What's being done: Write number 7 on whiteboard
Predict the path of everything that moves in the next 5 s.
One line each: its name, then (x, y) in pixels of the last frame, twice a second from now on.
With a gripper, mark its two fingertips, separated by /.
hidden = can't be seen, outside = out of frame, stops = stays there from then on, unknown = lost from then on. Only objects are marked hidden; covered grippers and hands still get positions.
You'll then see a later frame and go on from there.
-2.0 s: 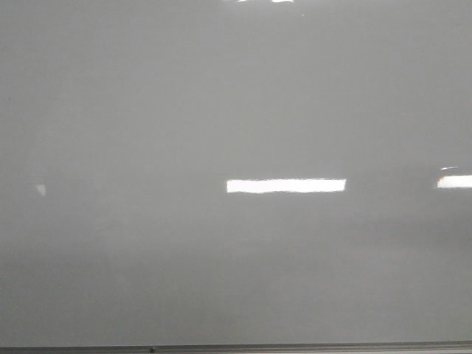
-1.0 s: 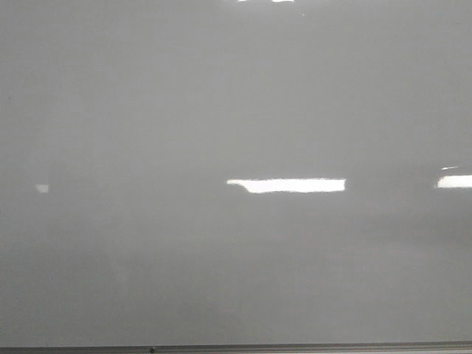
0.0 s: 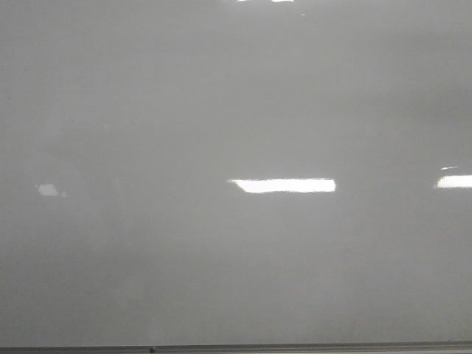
whiteboard marker with taped red piece: hidden hidden hidden hidden hidden hidden hidden (2, 4) (95, 46) (124, 63) (154, 79)
left gripper: outside outside outside outside outside outside outside outside (68, 114)/(91, 92) (94, 136)/(118, 113) (119, 157)/(146, 134)

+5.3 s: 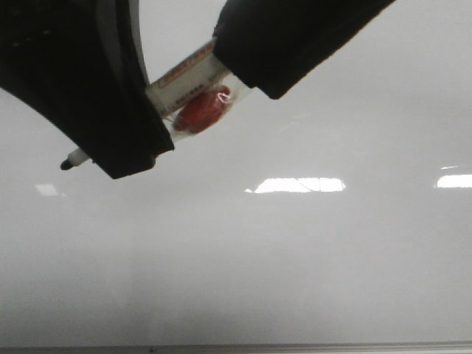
whiteboard marker with taped red piece: (171, 88) (284, 58) (360, 26) (350, 11) (328, 27) (352, 47) (362, 87) (331, 97) (349, 63) (367, 60) (363, 59)
left gripper: (134, 170)/(162, 146) (51, 68)/(65, 55) (1, 7)/(7, 1) outside outside outside outside outside outside (308, 104)/(343, 64) (319, 112)/(348, 78)
right gripper: (264, 88)/(229, 63) (371, 55)/(339, 33) (435, 27)/(413, 10) (400, 21)/(387, 5) (356, 39)/(342, 21) (378, 68)/(367, 50) (388, 117)/(379, 99) (387, 147)/(369, 125) (435, 120)/(417, 72) (466, 118)/(451, 52) (468, 116)/(453, 46)

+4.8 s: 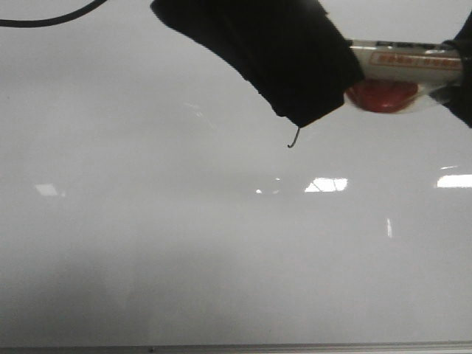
whiteboard marker with taped red piece: (367, 60) (358, 58) hidden hidden hidden hidden hidden hidden hidden hidden hidden
right gripper: (466, 118)/(451, 52) (471, 114)/(456, 38) outside outside outside outside outside outside outside outside outside

